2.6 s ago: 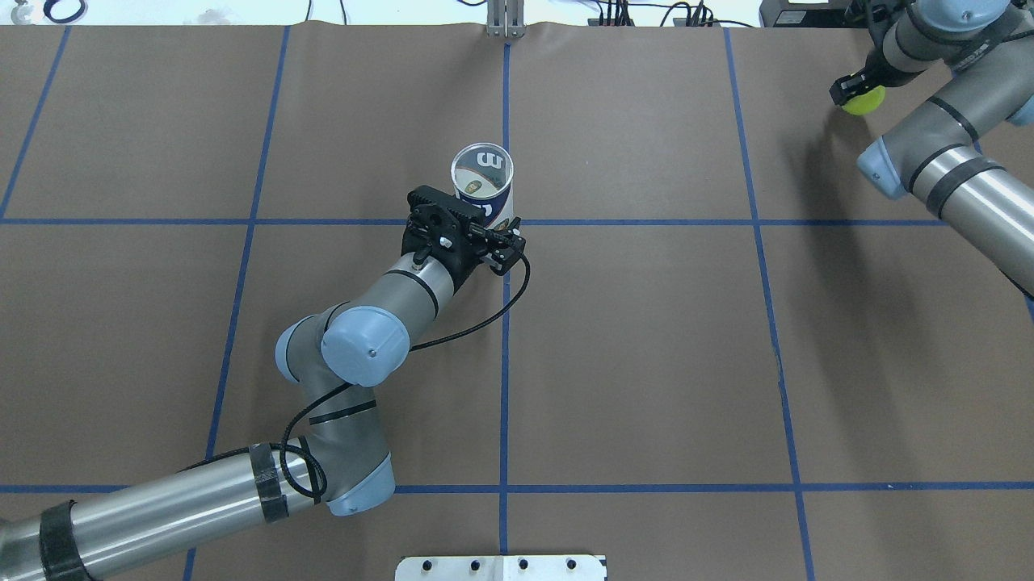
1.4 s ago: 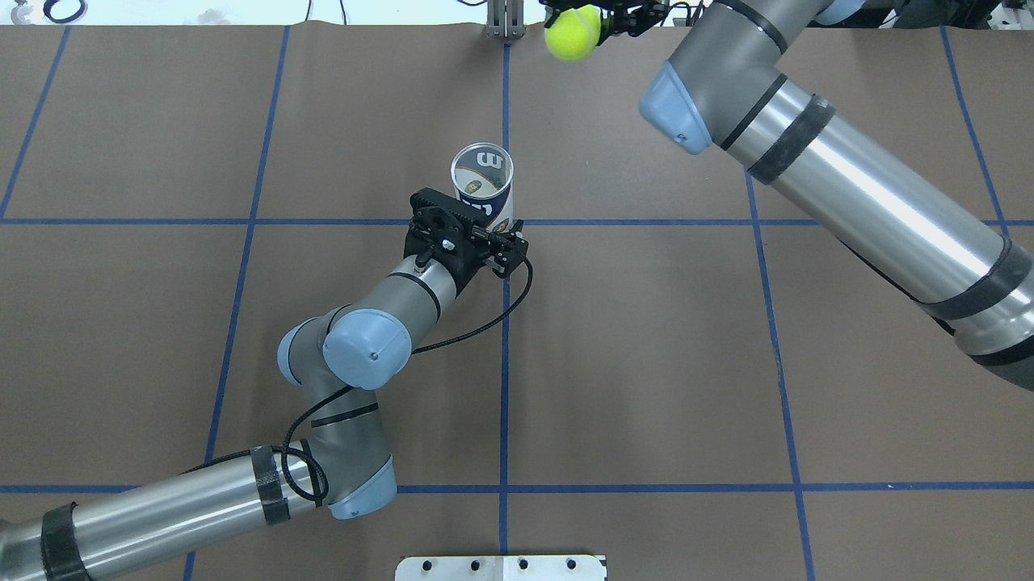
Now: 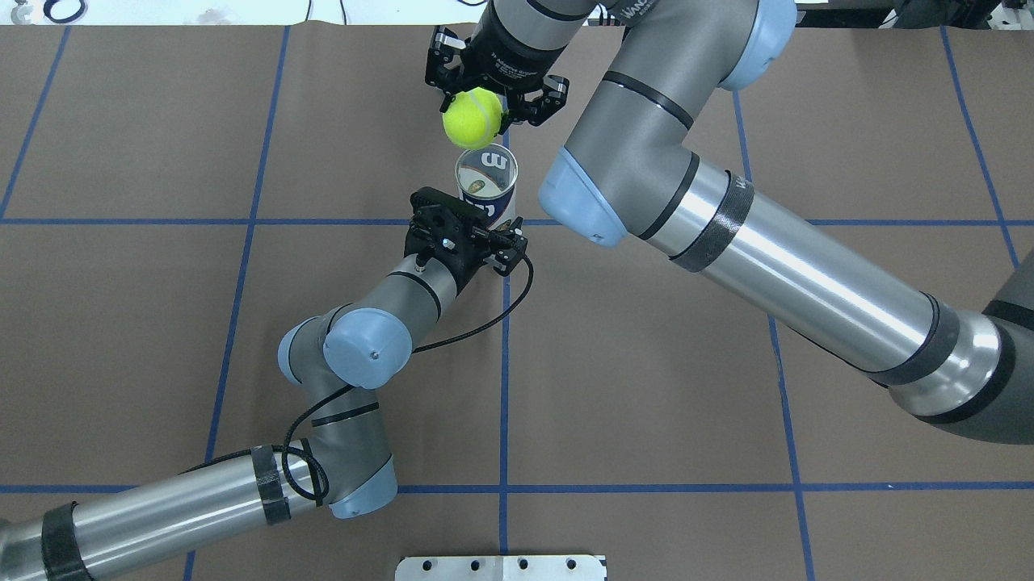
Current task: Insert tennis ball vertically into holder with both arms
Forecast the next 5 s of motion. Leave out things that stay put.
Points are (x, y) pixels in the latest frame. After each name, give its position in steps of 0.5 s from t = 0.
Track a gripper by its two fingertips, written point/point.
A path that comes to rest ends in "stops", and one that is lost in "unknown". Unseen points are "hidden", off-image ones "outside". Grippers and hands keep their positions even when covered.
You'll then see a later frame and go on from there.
yellow tennis ball: (472, 118) (475, 134) (482, 158) (486, 190) (484, 201) stops
robot's left gripper: (466, 198)/(517, 220) (466, 199)/(516, 220) (466, 198)/(516, 220) (465, 199)/(516, 220) (461, 199)/(515, 223) (455, 204)/(508, 229) (425, 234)/(477, 263) (384, 284)/(435, 320) (281, 254)/(336, 288) (120, 186)/(181, 211) outside
robot's right gripper: (446, 105)/(497, 124) (449, 123)/(500, 141) (448, 135)/(500, 153) (440, 132)/(512, 156) (443, 135)/(516, 159) (447, 127)/(520, 152) (465, 90)/(540, 119) (517, 43)/(592, 74) (642, 65)/(711, 83) (771, 82)/(835, 88) (900, 108)/(962, 105)

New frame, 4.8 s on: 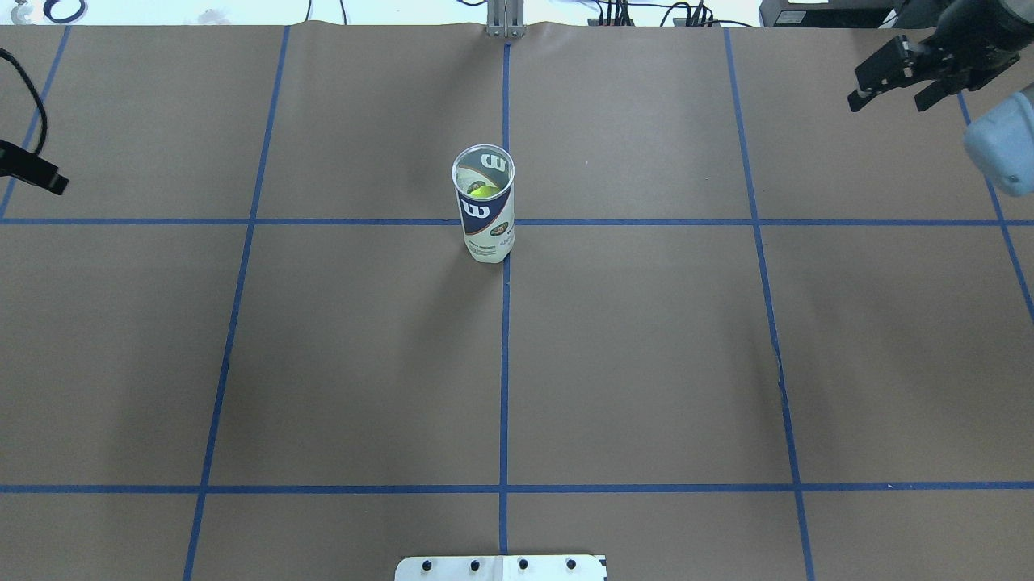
robot's left gripper: outside/(54, 188) outside outside outside outside outside outside outside outside outside outside
robot's right gripper: (854, 103)/(916, 102) (953, 119)/(1017, 116) outside outside outside outside outside outside stops

